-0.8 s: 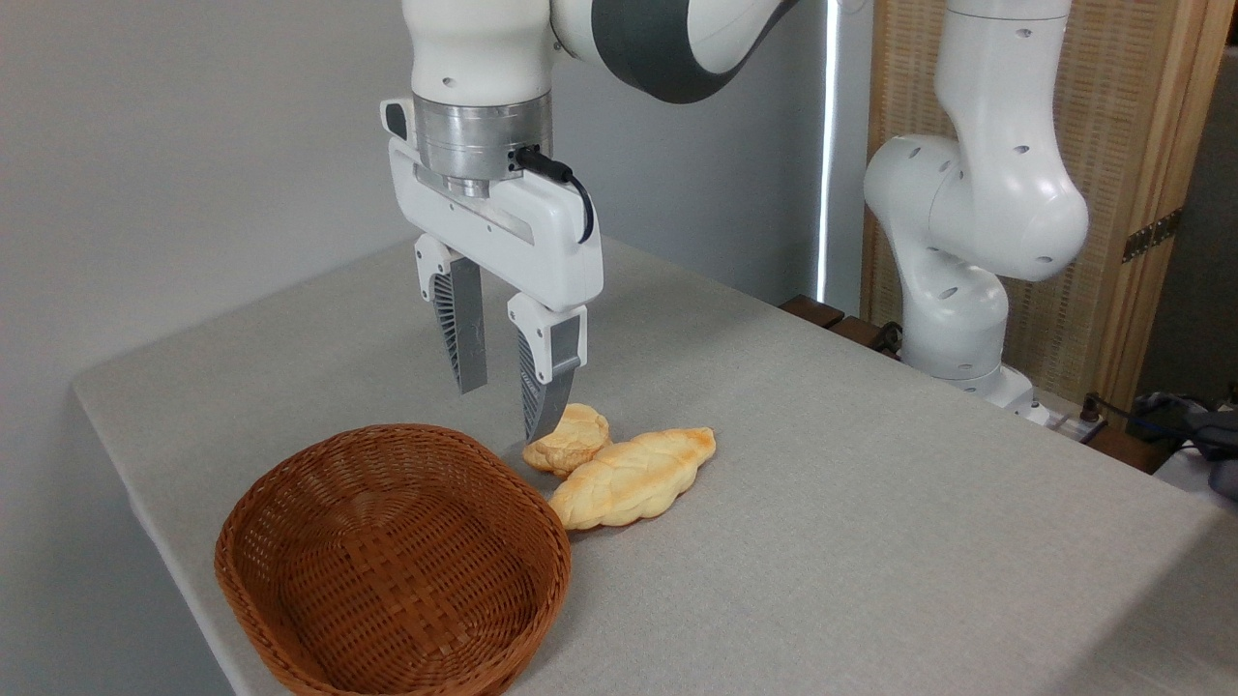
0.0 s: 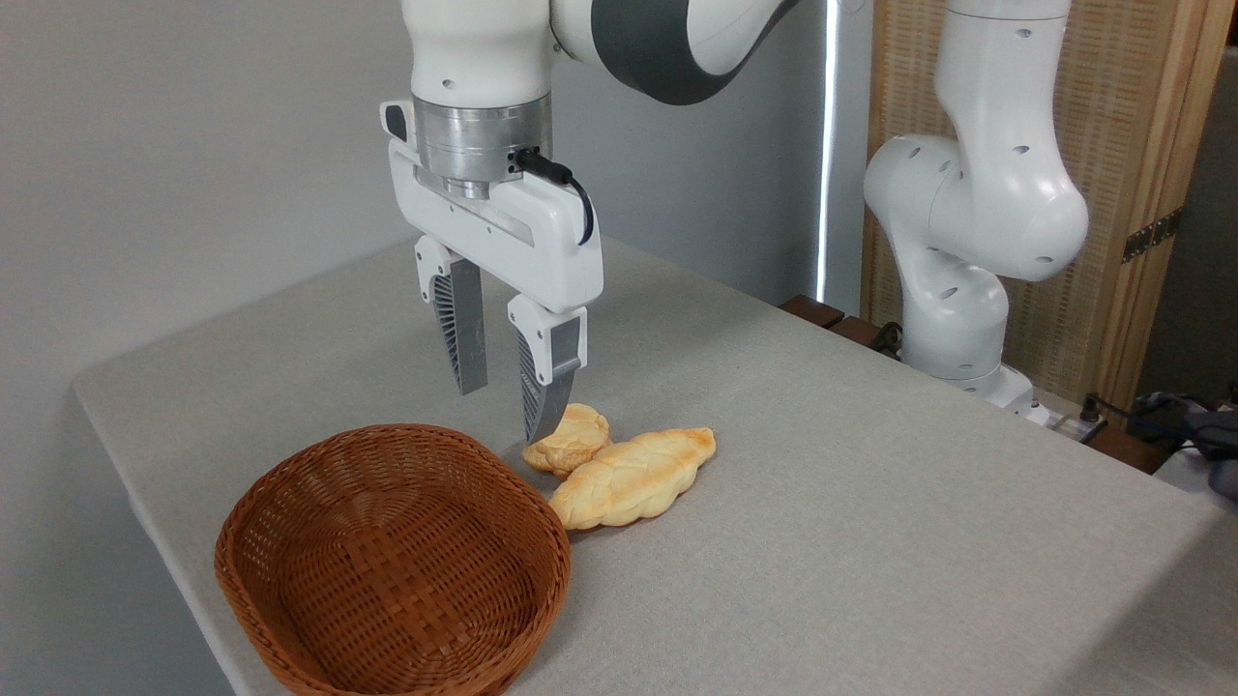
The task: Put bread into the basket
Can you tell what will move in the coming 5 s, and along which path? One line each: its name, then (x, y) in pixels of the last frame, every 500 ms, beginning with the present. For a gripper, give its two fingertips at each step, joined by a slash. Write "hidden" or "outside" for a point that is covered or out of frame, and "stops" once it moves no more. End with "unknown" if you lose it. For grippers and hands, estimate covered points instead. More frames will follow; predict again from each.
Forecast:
small round bread: (567, 439) (567, 439) (567, 439) (567, 439) (566, 440) (565, 440) (565, 441) (516, 427) (468, 413) (415, 427) (356, 485)
robot gripper: (474, 389)/(540, 439) (474, 391)/(540, 441) (493, 396)/(555, 447) (528, 396)/(580, 445) (533, 407)/(576, 450) (538, 417)/(571, 455) (544, 427)/(567, 460) (494, 409)/(519, 441) (444, 392)/(472, 421) (387, 403)/(421, 436) (321, 460)/(368, 503)

